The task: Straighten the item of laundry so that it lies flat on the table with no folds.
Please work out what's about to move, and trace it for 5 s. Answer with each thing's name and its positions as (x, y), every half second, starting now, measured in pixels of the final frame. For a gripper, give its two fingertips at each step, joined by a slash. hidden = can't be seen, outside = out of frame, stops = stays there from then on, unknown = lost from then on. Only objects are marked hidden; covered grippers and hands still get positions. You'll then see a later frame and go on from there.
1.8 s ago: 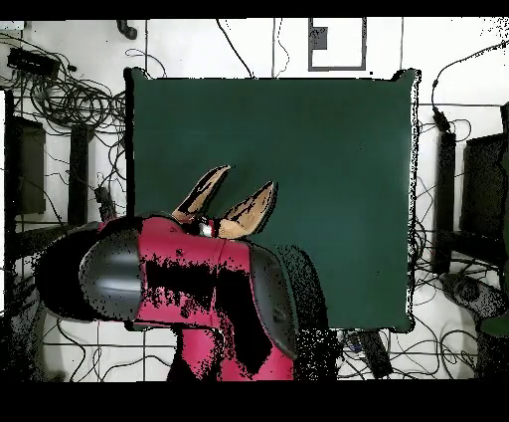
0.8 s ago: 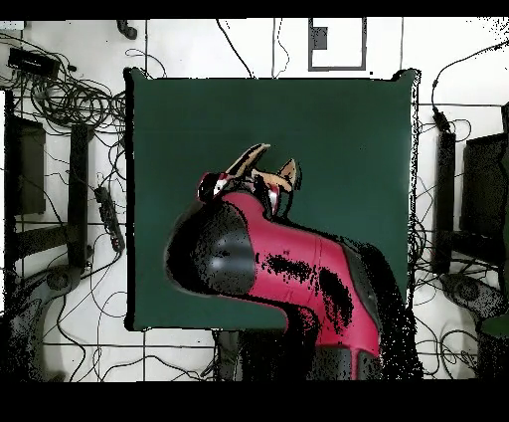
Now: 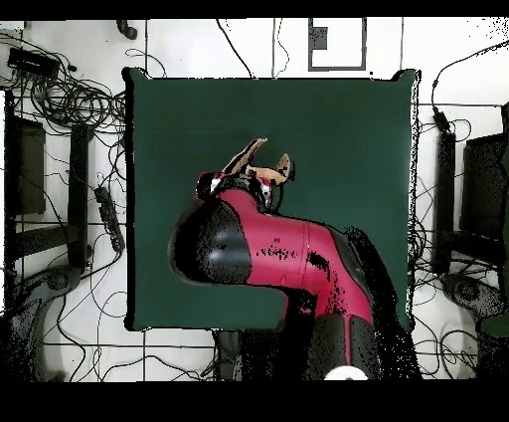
tan towel: (251, 182) (247, 182) (252, 192) (257, 200) (258, 200) (262, 194) (275, 180) (309, 154) stops
gripper: (248, 172)/(248, 172) (244, 172)/(244, 172) (257, 162)/(257, 162) (270, 161)/(270, 161) (271, 157)/(271, 157) (282, 149)/(282, 149) (314, 131)/(314, 131) (335, 101)/(357, 102) (349, 93)/(372, 94) (344, 92)/(366, 93) (299, 99)/(320, 97)

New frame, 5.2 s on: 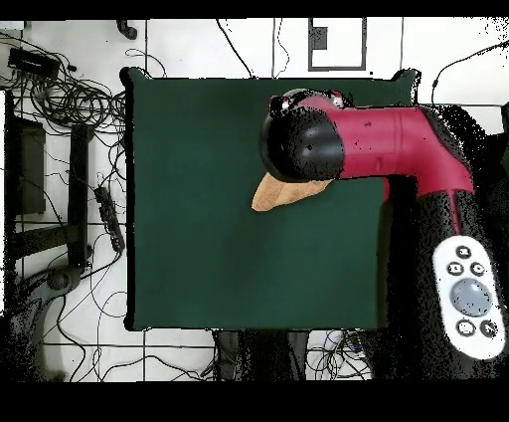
gripper: (303, 98)/(324, 96) (279, 111)/(299, 108) (271, 117)/(290, 114) (272, 127)/(290, 124) (268, 143)/(284, 141) (256, 159)/(272, 156) (251, 177)/(266, 174) (250, 190)/(265, 188) (246, 193)/(261, 191) (239, 195)/(252, 194) (245, 195)/(245, 195)

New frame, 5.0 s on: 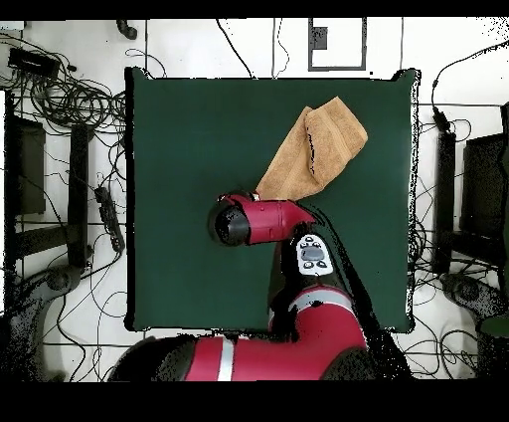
gripper: (245, 195)/(245, 195) (235, 197)/(250, 196) (238, 212)/(253, 212) (246, 222)/(260, 222) (246, 221)/(260, 222) (244, 221)/(259, 223) (242, 222)/(257, 223) (245, 221)/(260, 222) (251, 216)/(266, 218) (252, 207)/(266, 210) (251, 207)/(266, 209)

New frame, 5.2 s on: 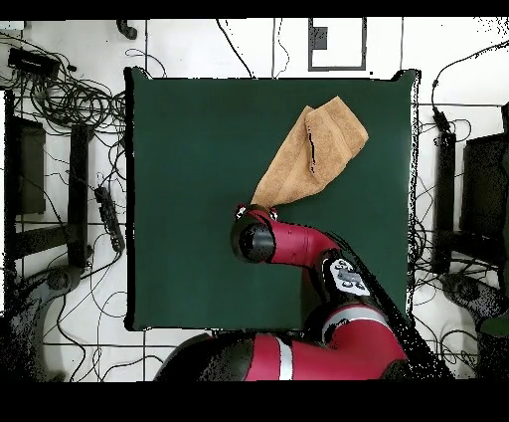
tan towel: (311, 154) (312, 154) (312, 154) (305, 161) (267, 186) (259, 195) (254, 197) stops
gripper: (251, 207)/(266, 209) (260, 208)/(260, 208) (259, 208)/(259, 208) (251, 213)/(251, 213) (209, 225)/(209, 225) (212, 236)/(217, 238) (220, 235)/(236, 241) (221, 232)/(236, 238) (243, 207)/(257, 213) (268, 187)/(282, 194) (270, 175)/(284, 181)

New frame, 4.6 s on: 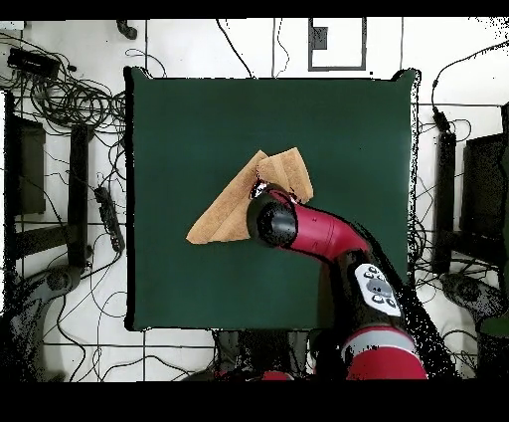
gripper: (270, 184)/(284, 190) (268, 173)/(283, 179) (266, 161)/(280, 167) (264, 149)/(278, 155) (251, 149)/(265, 154) (241, 154)/(256, 158) (247, 158)/(262, 163) (247, 158)/(262, 163) (250, 162)/(265, 166) (269, 162)/(285, 166) (284, 156)/(300, 160)

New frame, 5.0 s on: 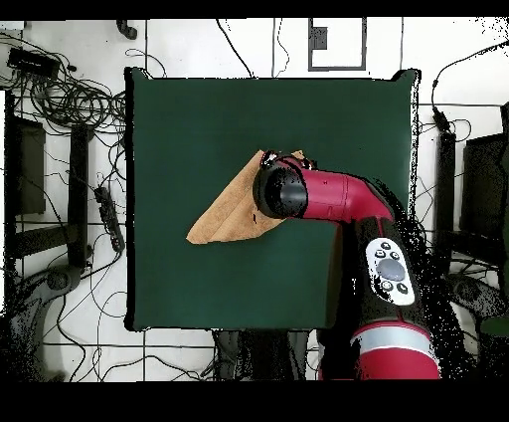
gripper: (283, 156)/(300, 160) (279, 162)/(295, 166) (276, 173)/(291, 177) (280, 175)/(295, 179) (303, 177)/(317, 182) (313, 177)/(327, 182) (312, 179)/(327, 183) (304, 185)/(318, 189) (298, 187)/(309, 191) (301, 186)/(301, 186) (302, 190)/(302, 190)

